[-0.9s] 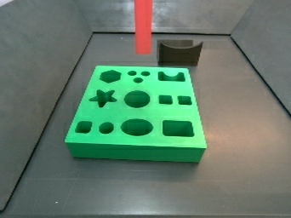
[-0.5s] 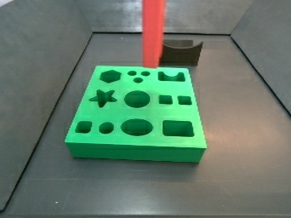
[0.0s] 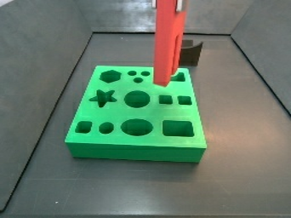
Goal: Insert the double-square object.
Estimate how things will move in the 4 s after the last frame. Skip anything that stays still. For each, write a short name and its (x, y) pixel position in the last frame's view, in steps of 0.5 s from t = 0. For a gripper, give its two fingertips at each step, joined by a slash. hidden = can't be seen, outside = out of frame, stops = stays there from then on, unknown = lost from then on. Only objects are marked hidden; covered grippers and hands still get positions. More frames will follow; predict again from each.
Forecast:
red double-square peg: (169, 28) (170, 38) (173, 48) (174, 58) (181, 61) (183, 66) (181, 70) (179, 76) (181, 77)
robot gripper: (154, 7)/(179, 11) (153, 20)/(173, 27) (159, 31)/(171, 39) (165, 41)/(167, 50) (172, 44)/(171, 54) (173, 50)/(172, 59) (172, 56)/(171, 65) (170, 62)/(170, 71) (172, 63)/(172, 72)

